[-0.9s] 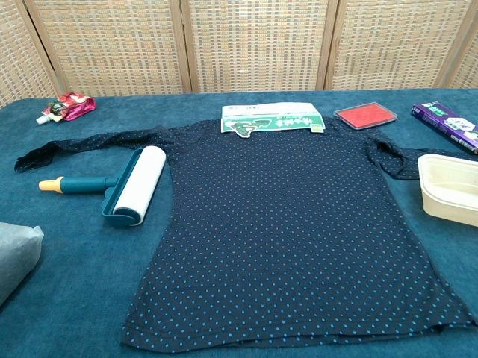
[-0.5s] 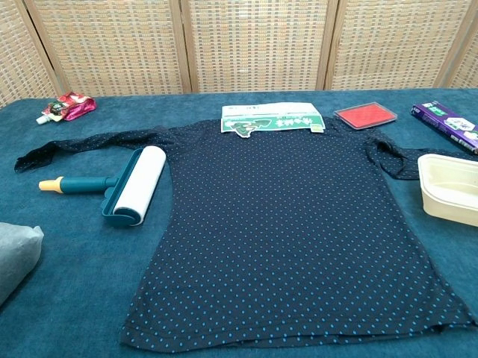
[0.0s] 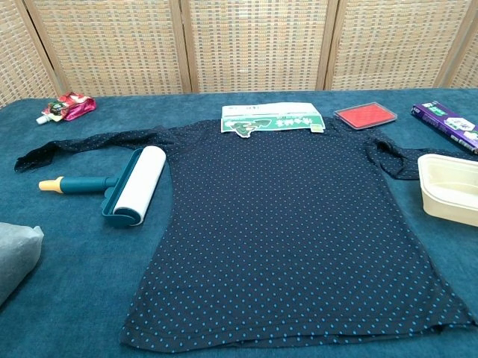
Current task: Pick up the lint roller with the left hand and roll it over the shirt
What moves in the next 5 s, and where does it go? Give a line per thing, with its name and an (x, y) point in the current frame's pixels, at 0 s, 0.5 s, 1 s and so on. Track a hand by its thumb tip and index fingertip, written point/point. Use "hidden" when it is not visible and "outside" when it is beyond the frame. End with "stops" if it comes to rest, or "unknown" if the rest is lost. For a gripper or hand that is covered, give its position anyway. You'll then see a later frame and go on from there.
teal and white lint roller: (122, 186) (122, 186) (122, 186) (122, 186) (122, 186) (122, 186) (122, 186) (123, 187) (134, 174) (158, 159) (173, 159)
left robot hand: outside outside (1, 157)/(22, 111) (21, 162)/(36, 130) (43, 175)/(57, 153) (59, 185)/(72, 166) (73, 194)/(85, 175) (78, 197)/(88, 178) (87, 176)/(96, 158) (111, 154)/(119, 138) (127, 151)/(135, 136)

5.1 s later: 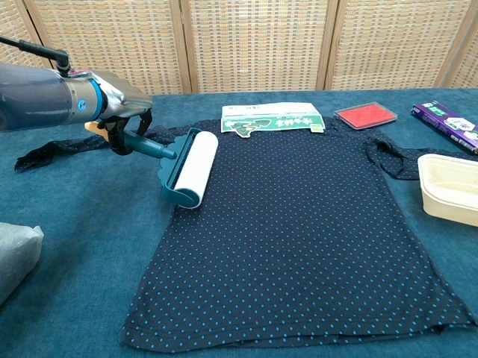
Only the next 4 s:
teal and white lint roller: (176, 160) (187, 172) (214, 178) (252, 183) (208, 181) (199, 181) (234, 185) (227, 184) (189, 168)
left robot hand: (130, 151)/(138, 136) (142, 164)/(150, 148) (168, 174)/(175, 157) (205, 183)/(211, 166) (161, 176)/(168, 159) (153, 175)/(160, 158) (187, 182)/(194, 165) (180, 180)/(187, 164) (141, 165)/(149, 148)

